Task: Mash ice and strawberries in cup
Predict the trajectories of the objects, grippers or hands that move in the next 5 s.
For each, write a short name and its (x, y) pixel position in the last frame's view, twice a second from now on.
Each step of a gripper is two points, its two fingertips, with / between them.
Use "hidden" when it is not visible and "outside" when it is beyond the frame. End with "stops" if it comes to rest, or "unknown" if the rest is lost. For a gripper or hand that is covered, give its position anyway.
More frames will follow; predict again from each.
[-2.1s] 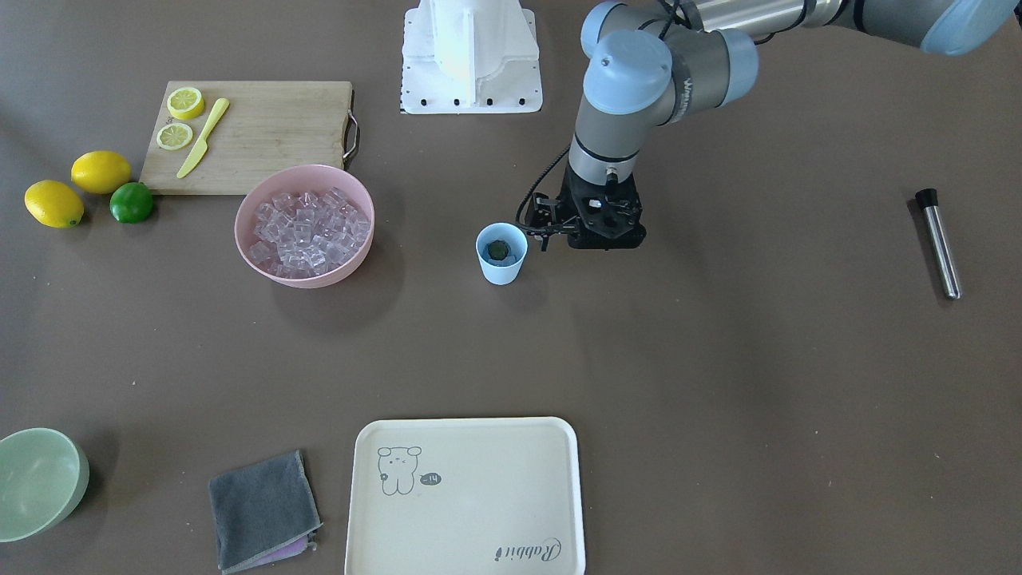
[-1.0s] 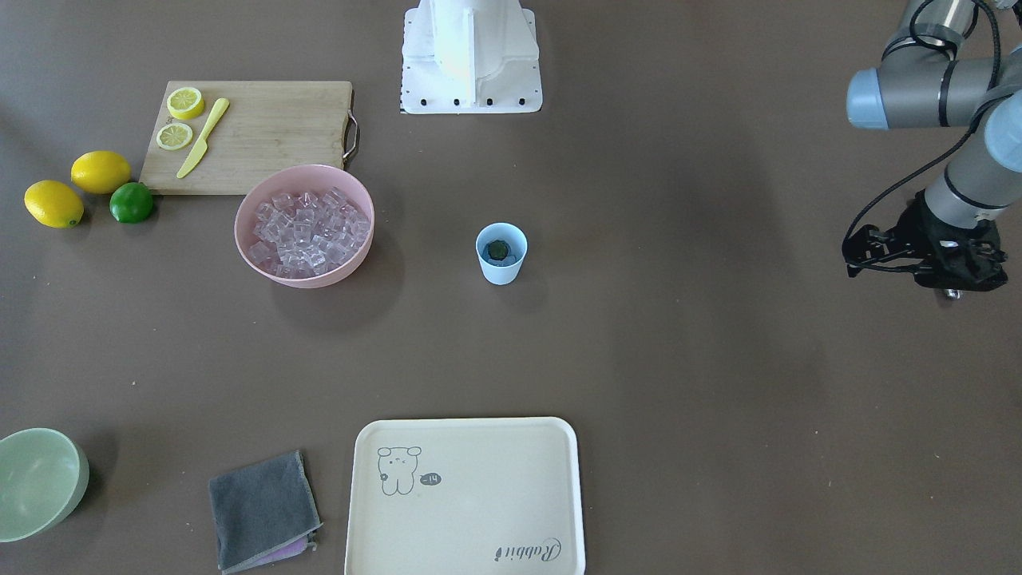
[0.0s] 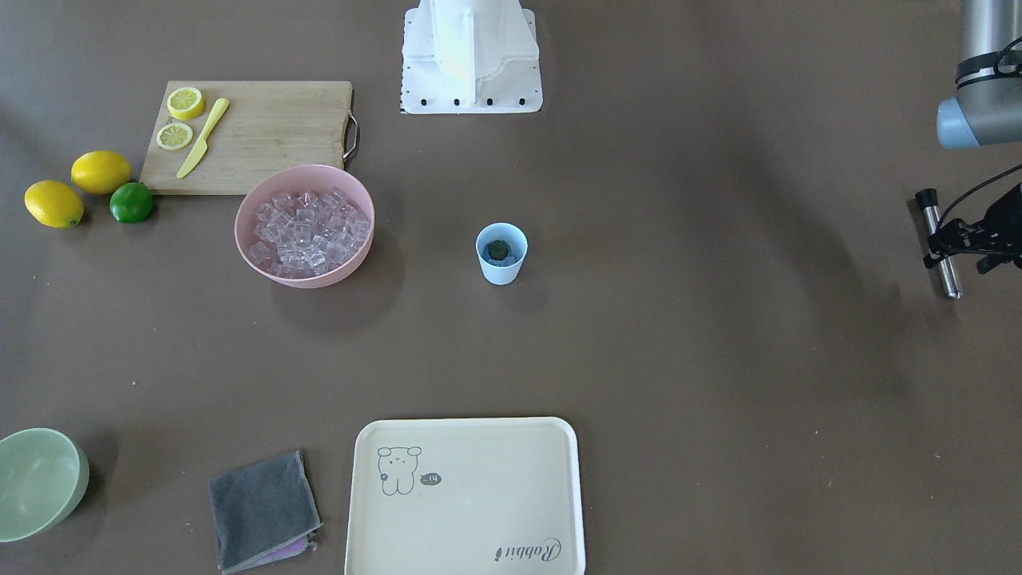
steel muddler with black tip: (939, 244) (939, 244) (939, 244) (939, 244) (934, 249) (921, 261) (876, 270) (793, 277) (707, 274) (612, 243) (541, 222)
robot's left gripper: (980, 270)/(929, 264) (981, 261)/(935, 261) (977, 261)/(931, 262) (967, 262)/(921, 261) (950, 265)/(928, 264) (938, 275)/(923, 274) (910, 313)/(893, 309) (832, 339)/(817, 335) (700, 298)/(683, 288) (564, 241)/(548, 224) (534, 229)/(518, 211)

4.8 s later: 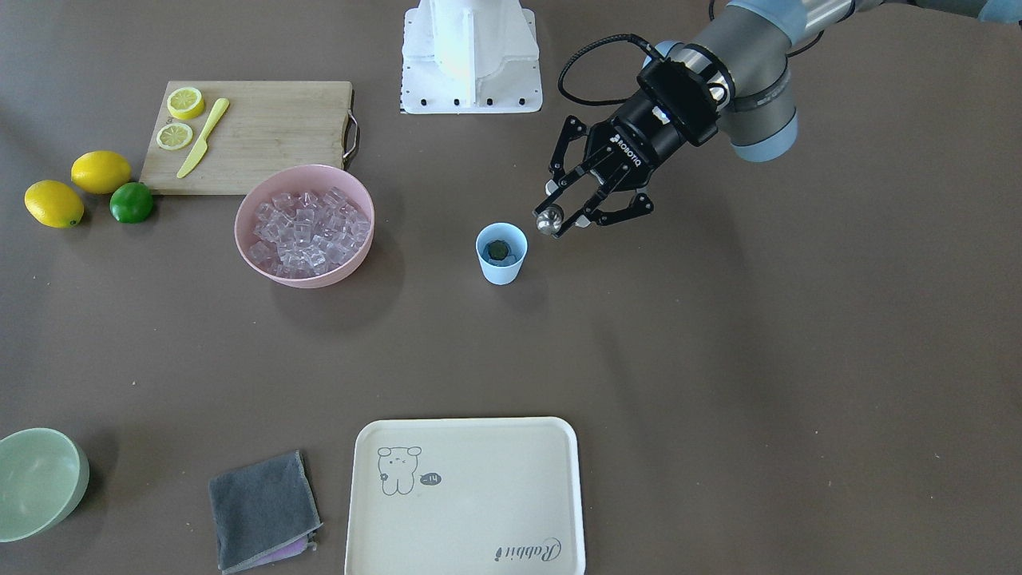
steel muddler with black tip: (548, 222) (527, 223) (507, 224) (500, 231) (500, 234) (500, 236) (497, 224) (504, 216) (601, 236) (697, 257) (792, 276)
robot's left gripper: (547, 234)/(530, 216) (521, 221)/(505, 204) (511, 229)/(495, 215) (503, 230)/(489, 216) (500, 223)/(485, 208) (502, 237)/(488, 223) (495, 220)/(481, 205) (494, 215)/(479, 200) (544, 242)/(526, 226) (661, 300)/(643, 290) (804, 302)/(786, 300)

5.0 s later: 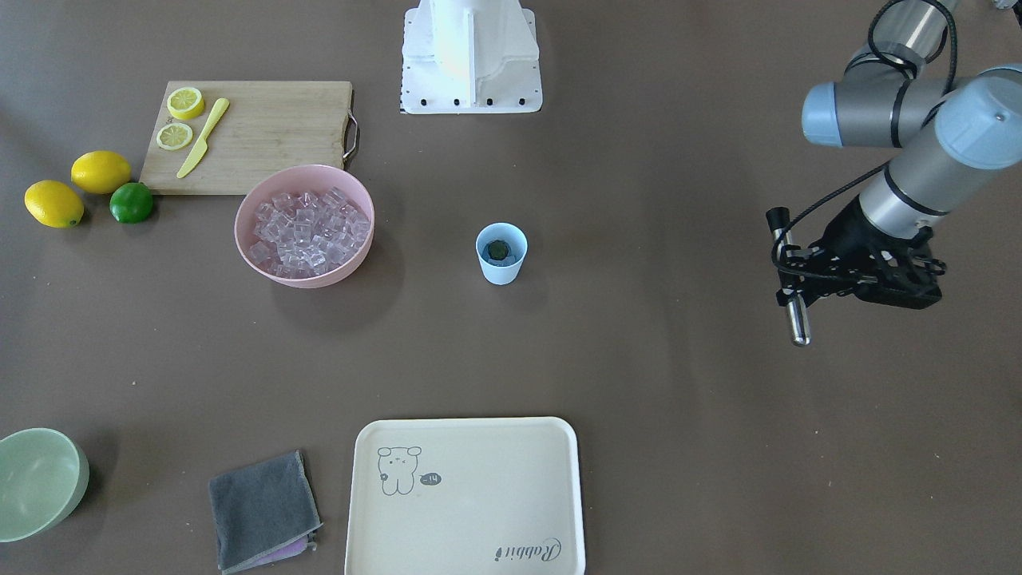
steel muddler with black tip: (789, 276) (854, 266) (920, 256) (967, 249) (958, 255) (949, 261) stops
robot's left gripper: (795, 303)/(777, 300) (950, 279)/(934, 279) (984, 267)/(969, 267) (987, 272)/(963, 272) (1003, 281)/(951, 279) outside outside outside outside outside outside

